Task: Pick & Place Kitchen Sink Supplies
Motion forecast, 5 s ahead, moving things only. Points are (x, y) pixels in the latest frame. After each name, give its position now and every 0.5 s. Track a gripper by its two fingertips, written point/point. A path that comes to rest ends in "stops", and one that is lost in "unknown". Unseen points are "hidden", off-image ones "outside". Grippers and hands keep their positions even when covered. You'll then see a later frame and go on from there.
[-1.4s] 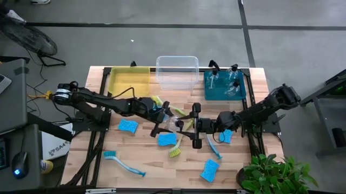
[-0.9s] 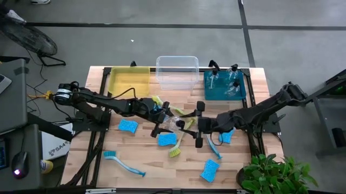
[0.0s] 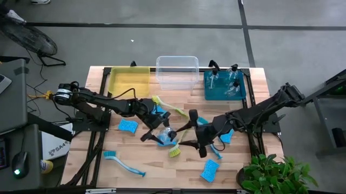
clear soap bottle with black pump: (167, 135) (166, 137) (165, 138) (164, 139) (164, 139) (167, 138) (173, 134) (185, 122) (199, 108) (209, 96) (212, 91)
robot's left gripper: (173, 134)/(165, 144) (171, 137)/(161, 146) (171, 137)/(161, 147) (171, 137)/(161, 146) (172, 136)/(161, 146) (174, 132)/(164, 144) (170, 118)/(164, 133) (165, 110)/(162, 124) stops
robot's right gripper: (178, 143)/(176, 132) (169, 144)/(166, 133) (169, 144)/(167, 135) (170, 145)/(168, 138) (170, 144)/(168, 138) (170, 143)/(168, 137) (170, 137)/(169, 131) (176, 116)/(179, 111) (191, 100)/(195, 96) (205, 85)/(209, 83) (210, 80)/(215, 79)

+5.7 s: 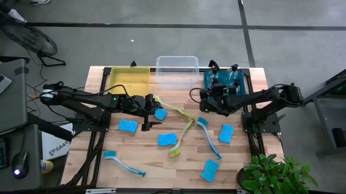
robot's left gripper: (163, 108)/(161, 122) (163, 108)/(161, 122) (163, 108)/(162, 122) (169, 110)/(166, 125) (166, 109)/(161, 124) (152, 108)/(147, 123) (144, 107)/(141, 121) (144, 110)/(141, 125) (140, 109)/(139, 124) (136, 109)/(134, 124) (137, 109)/(135, 124)
robot's right gripper: (213, 81)/(217, 80) (211, 82)/(218, 81) (211, 80)/(220, 78) (199, 93)/(205, 86) (188, 118)/(192, 109) (188, 122)/(192, 113) (191, 119)/(195, 112) (201, 123)/(206, 117) (204, 127)/(210, 121) (202, 124)/(208, 118) (199, 122)/(204, 115)

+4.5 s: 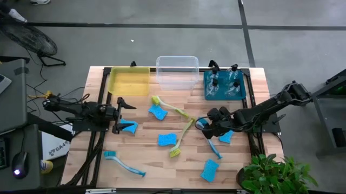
blue dish brush: (209, 137) (209, 137) (209, 137) (209, 137) (209, 137) (209, 137) (209, 137) (209, 137) (209, 137) (210, 136) (205, 125)
robot's right gripper: (202, 124)/(208, 118) (199, 122)/(204, 116) (197, 128)/(202, 122) (199, 131)/(204, 125) (203, 129)/(209, 123) (203, 133)/(210, 128) (202, 130)/(209, 125) (202, 129)/(207, 126) (203, 131)/(206, 128) (204, 129)/(206, 127) (201, 123)/(202, 122)

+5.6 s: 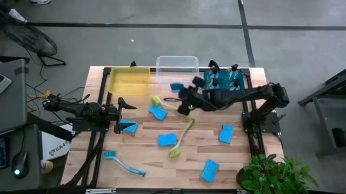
blue dish brush: (191, 96) (186, 80) (184, 73) (187, 70) (189, 67) (191, 64) (189, 64) (188, 64) (181, 66) (182, 67) (183, 67)
robot's right gripper: (182, 93)/(183, 91) (175, 75)/(176, 73) (171, 65)/(173, 63) (179, 58)/(181, 56) (186, 58)/(188, 57) (189, 59)/(191, 58) (188, 60)/(190, 60) (187, 62)/(190, 62) (185, 63)/(189, 61) (178, 77)/(182, 73) (178, 109)/(178, 103)

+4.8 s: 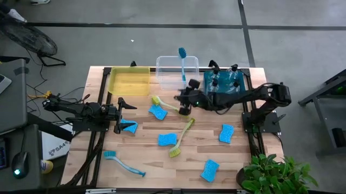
green dish brush: (181, 138) (181, 138) (181, 138) (181, 139) (182, 139) (182, 140) (178, 134) (173, 127) (170, 115) (171, 96) (177, 80)
robot's right gripper: (176, 95)/(178, 90) (181, 124)/(179, 119) (180, 134)/(177, 130) (182, 143)/(178, 139) (182, 145)/(178, 142) (181, 146)/(180, 145) (174, 145)/(173, 143) (167, 132)/(166, 131) (165, 117)/(165, 116) (166, 92)/(167, 91) (172, 71)/(173, 70)

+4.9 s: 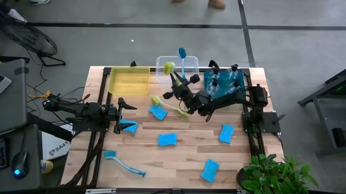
green dish brush: (176, 82) (181, 70) (187, 67) (189, 68) stops
robot's right gripper: (171, 73)/(173, 72) (175, 60)/(177, 59) (188, 60)/(189, 59) (187, 64)/(189, 63) (187, 65)/(190, 65) (186, 66)/(191, 64) (185, 63)/(191, 60) (175, 82)/(180, 77) (172, 110)/(175, 103) (167, 112)/(169, 106) (165, 107)/(167, 102)

